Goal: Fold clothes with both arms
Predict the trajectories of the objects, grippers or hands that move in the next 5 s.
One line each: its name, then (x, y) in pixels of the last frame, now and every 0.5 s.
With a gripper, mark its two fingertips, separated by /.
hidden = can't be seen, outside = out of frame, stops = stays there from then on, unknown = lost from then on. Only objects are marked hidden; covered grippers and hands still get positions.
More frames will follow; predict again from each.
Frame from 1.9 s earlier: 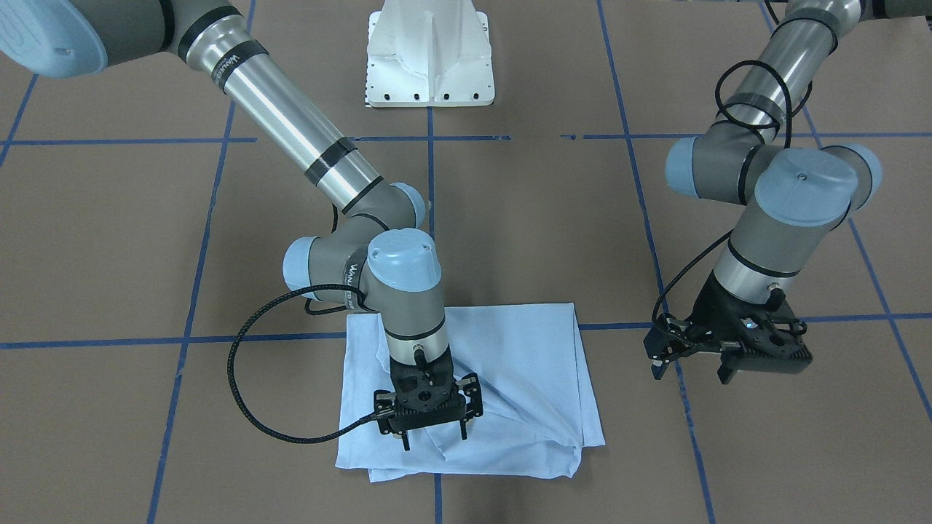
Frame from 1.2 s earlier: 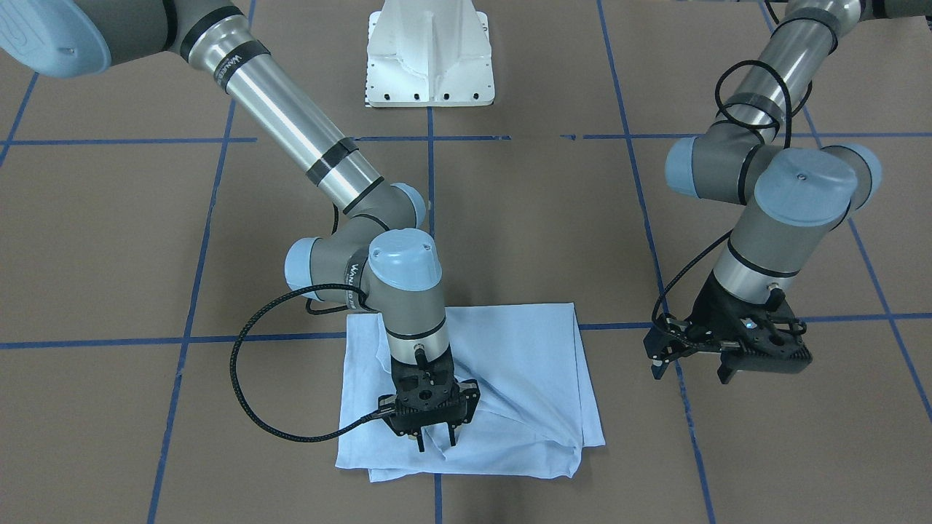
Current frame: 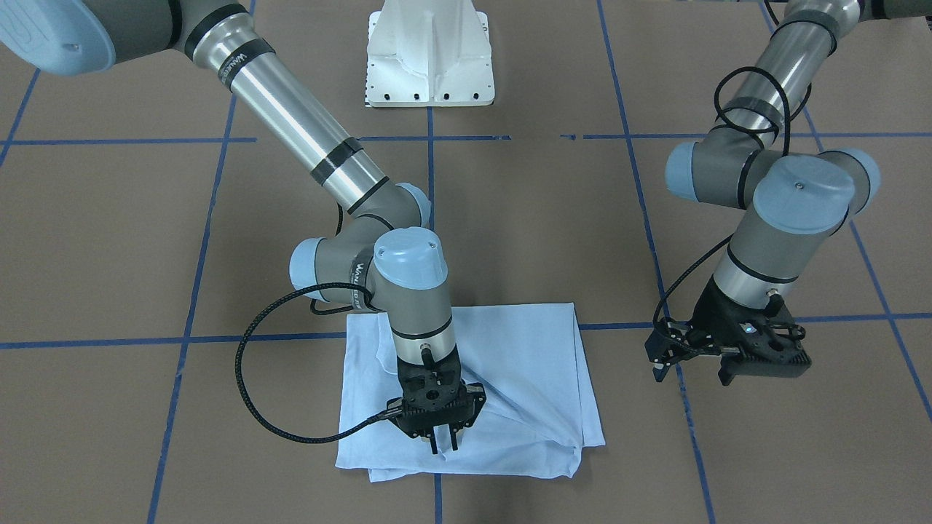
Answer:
robot's right gripper: (452, 448)/(437, 451) (466, 442)/(425, 449) (444, 406)/(384, 415) (403, 368)/(345, 373) (386, 354)/(330, 358) (383, 344)/(329, 347) (388, 336)/(336, 339) (369, 338)/(359, 338) (364, 334)/(364, 334) (381, 320)/(344, 321) (381, 314)/(330, 315)

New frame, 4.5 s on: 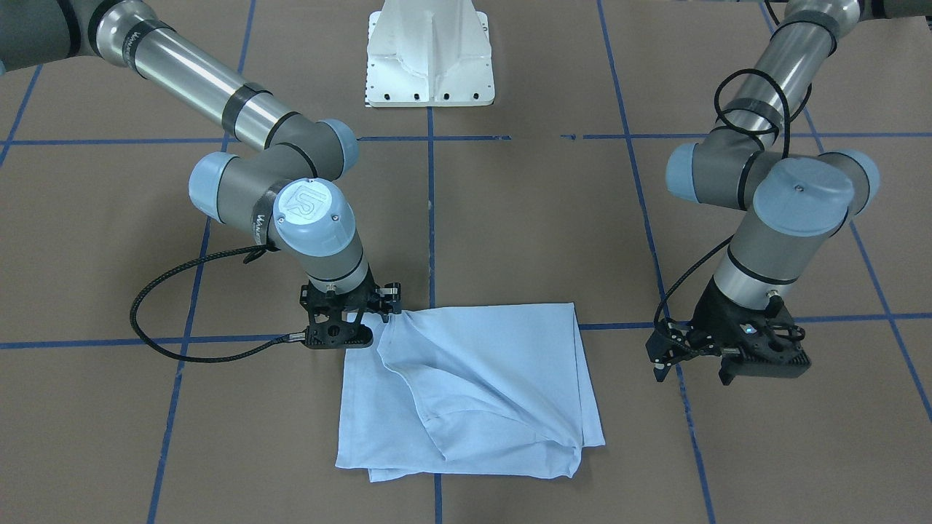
light blue folded shirt: (469, 392) (469, 392) (469, 392) (469, 392) (415, 354) (360, 316) (339, 304) (326, 299) stops
robot's right gripper: (381, 319)/(344, 321) (381, 314)/(330, 315) (374, 316)/(344, 317) (361, 317)/(360, 317) (345, 296)/(344, 296) (275, 231)/(274, 231) (237, 206)/(226, 206) (299, 233)/(248, 237) (317, 293)/(260, 298) (321, 335)/(268, 340) (309, 343)/(278, 346)

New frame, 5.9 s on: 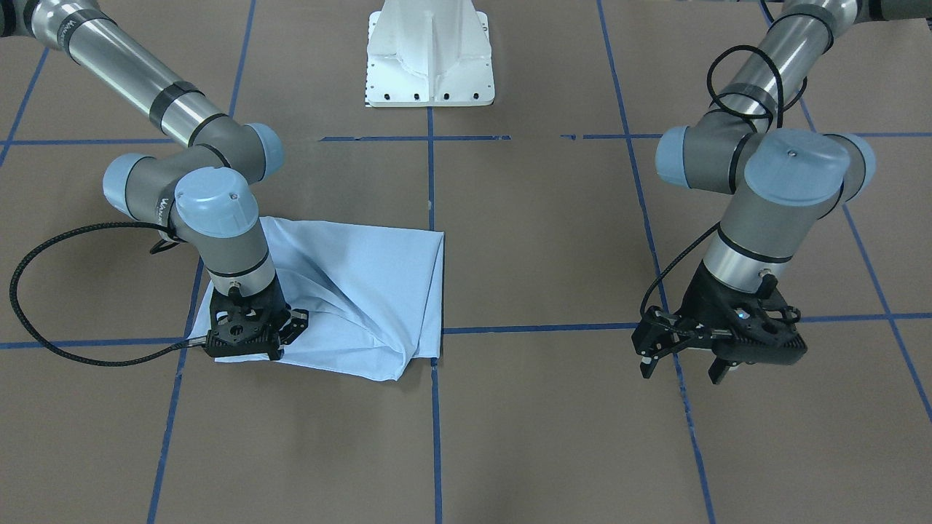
robot's left gripper: (709, 380)/(646, 373) (710, 380)/(647, 373) (710, 380)/(647, 373) (710, 380)/(646, 373) (709, 380)/(645, 374) (708, 380)/(645, 374) (708, 380)/(645, 374) (709, 380)/(645, 374) (765, 381)/(698, 375) (918, 345)/(845, 336) outside
robot's right gripper: (277, 357)/(277, 357) (291, 355)/(280, 357) (304, 346)/(273, 350) (301, 345)/(279, 348) (291, 346)/(290, 346) (275, 362)/(275, 362) (257, 382)/(256, 382) (262, 392)/(244, 394) (186, 387)/(121, 396) outside outside

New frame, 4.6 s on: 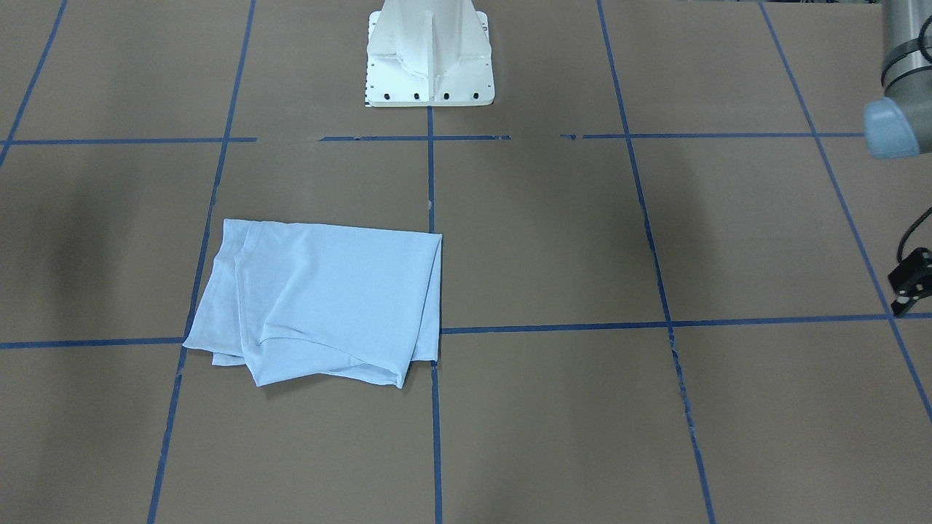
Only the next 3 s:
robot's left gripper: outside/(894, 315) outside outside outside outside stops

